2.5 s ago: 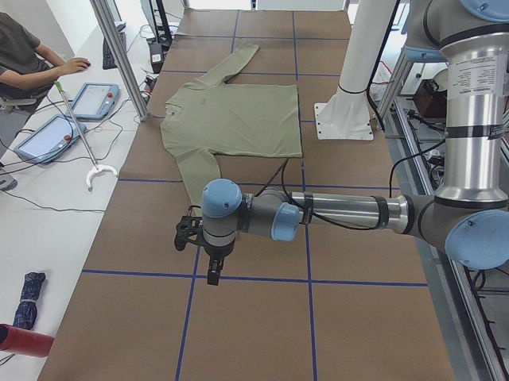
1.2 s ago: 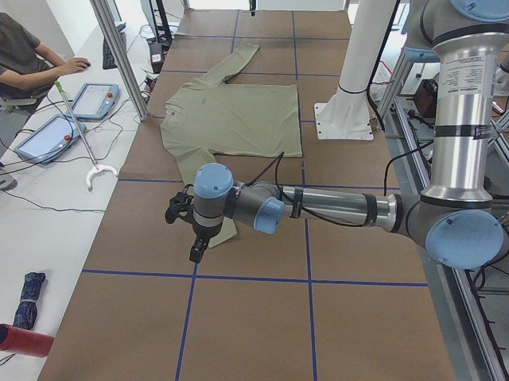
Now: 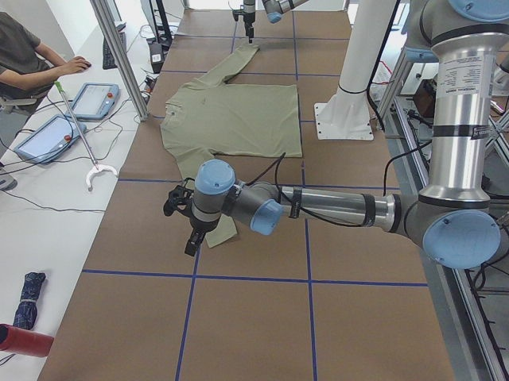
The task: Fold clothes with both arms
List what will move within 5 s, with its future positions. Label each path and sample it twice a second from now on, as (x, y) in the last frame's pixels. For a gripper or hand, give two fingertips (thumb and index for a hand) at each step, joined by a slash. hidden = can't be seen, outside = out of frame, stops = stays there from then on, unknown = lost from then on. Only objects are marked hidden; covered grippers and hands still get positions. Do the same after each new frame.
person's hand: (82, 59)/(91, 64) (73, 58)/(80, 61) (64, 56)/(70, 59) outside outside outside outside outside (29, 44)/(21, 48) (20, 35)/(13, 36) (3, 19)/(0, 15)
robot's right gripper: (251, 44)/(249, 37) (254, 47)/(251, 41) (255, 48)/(252, 42) (254, 49)/(252, 44) (254, 48)/(252, 45) (250, 47)/(250, 47) (242, 46)/(242, 46) (229, 63)/(229, 63) (216, 82)/(216, 82) (224, 112)/(224, 112) (230, 122)/(229, 121)

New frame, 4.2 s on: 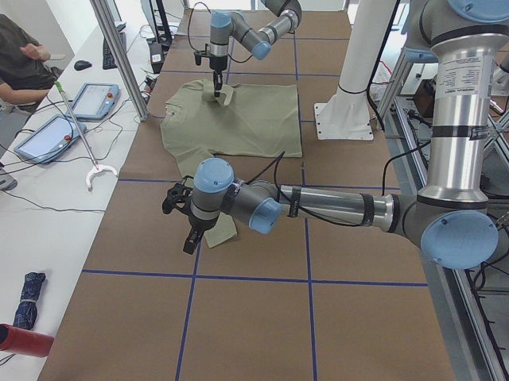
person's hand: (29, 44)/(21, 48) (10, 26)/(6, 24) outside outside outside outside outside outside outside outside outside
robot's left gripper: (191, 249)/(204, 225) (191, 250)/(204, 226) (192, 251)/(204, 227) (192, 252)/(204, 228) (198, 245)/(206, 222) (214, 235)/(216, 213) (223, 238)/(221, 217) (225, 245)/(223, 224) (226, 248)/(223, 228) stops
robot's right gripper: (217, 97)/(217, 97) (228, 118)/(228, 118) (235, 130)/(234, 129) (241, 139)/(239, 131) (241, 128)/(241, 117) (237, 93)/(238, 83) (234, 72)/(233, 63) stops

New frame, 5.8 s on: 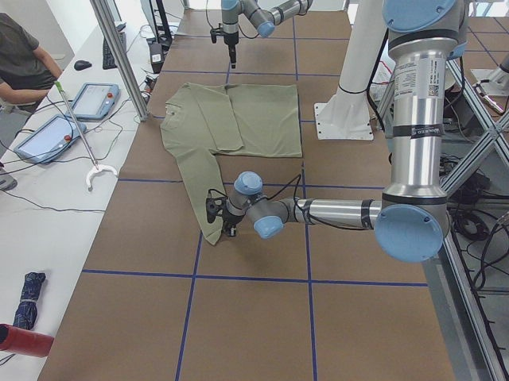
olive green long-sleeve shirt: (226, 130) (226, 128) (227, 126) (228, 124) (229, 123) (230, 121) stops
robot's left gripper: (224, 231)/(224, 230) (215, 209)/(215, 209) (197, 167)/(197, 167) (202, 116)/(202, 116) (225, 81)/(225, 80) (231, 83)/(231, 82) (244, 75)/(243, 75) (245, 83)/(243, 75) (246, 86)/(242, 71) (238, 97)/(234, 82) (205, 115)/(202, 101)
robot's right gripper: (234, 68)/(233, 60) (240, 62)/(239, 54) (244, 56)/(243, 47) (246, 50)/(245, 42) (246, 49)/(245, 41) (246, 49)/(245, 41) (246, 50)/(245, 42) (246, 50)/(245, 42) (246, 50)/(245, 42) (248, 50)/(248, 43) (249, 51)/(249, 44)

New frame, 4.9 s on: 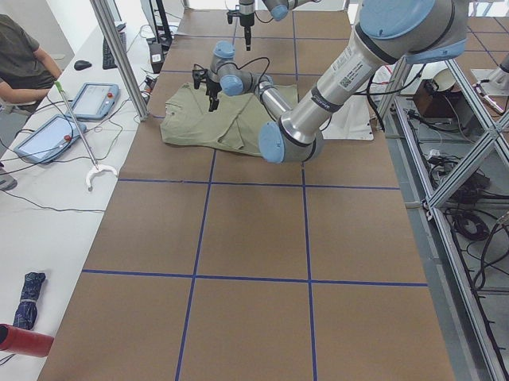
olive green long-sleeve shirt: (232, 119) (232, 119) (232, 119) (232, 119) (232, 119) (231, 120) (229, 121) (227, 122) (224, 124) (222, 126) (221, 127)
robot's left gripper: (210, 112)/(207, 97) (178, 137)/(176, 122) (170, 143)/(169, 130) (168, 143)/(168, 133) (169, 142)/(169, 133) (168, 137)/(168, 136) (168, 137)/(168, 137) (159, 145)/(159, 145) (152, 157)/(152, 157) (147, 159)/(148, 154) (157, 156)/(159, 140)

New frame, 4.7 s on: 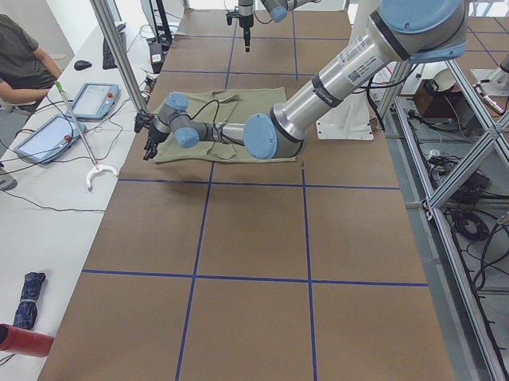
robot's left gripper: (146, 159)/(147, 150) (166, 155)/(168, 138) (201, 156)/(203, 138) (237, 144)/(236, 126) (241, 142)/(240, 124) (241, 142)/(240, 124) (240, 142)/(239, 124) (240, 142)/(239, 124) (240, 143)/(239, 125) (243, 143)/(242, 125) (274, 148)/(270, 131)
robot's right gripper: (249, 52)/(248, 45) (251, 51)/(251, 44) (266, 66)/(266, 59) (285, 83)/(284, 76) (287, 92)/(286, 84) (284, 93)/(283, 85) (282, 95)/(281, 87) (282, 95)/(281, 88) (282, 93)/(282, 92) (282, 91)/(282, 91) (282, 86)/(281, 86)

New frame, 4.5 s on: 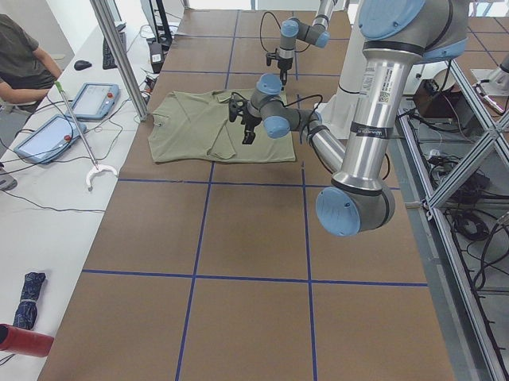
olive green long-sleeve shirt: (221, 127) (221, 126) (222, 126) (222, 125) (222, 125) (222, 125) (222, 125) (222, 124) (228, 121) (238, 118) (249, 116)
robot's left gripper: (244, 143)/(243, 125) (276, 148)/(271, 132) (293, 156)/(286, 142) (293, 162)/(286, 148) (293, 163)/(287, 151) (291, 160)/(288, 154) (290, 156)/(289, 155) (291, 153)/(291, 152) (299, 146)/(298, 145) (316, 134)/(316, 133) (322, 128)/(322, 127)
robot's right gripper: (282, 91)/(282, 90) (282, 86)/(281, 86) (280, 85)/(280, 85) (280, 84)/(280, 84) (279, 84)/(279, 84) (279, 84)/(279, 84) (279, 84)/(279, 84) (280, 83)/(280, 82) (287, 76)/(287, 76) (306, 69)/(306, 68) (312, 63)/(312, 63)

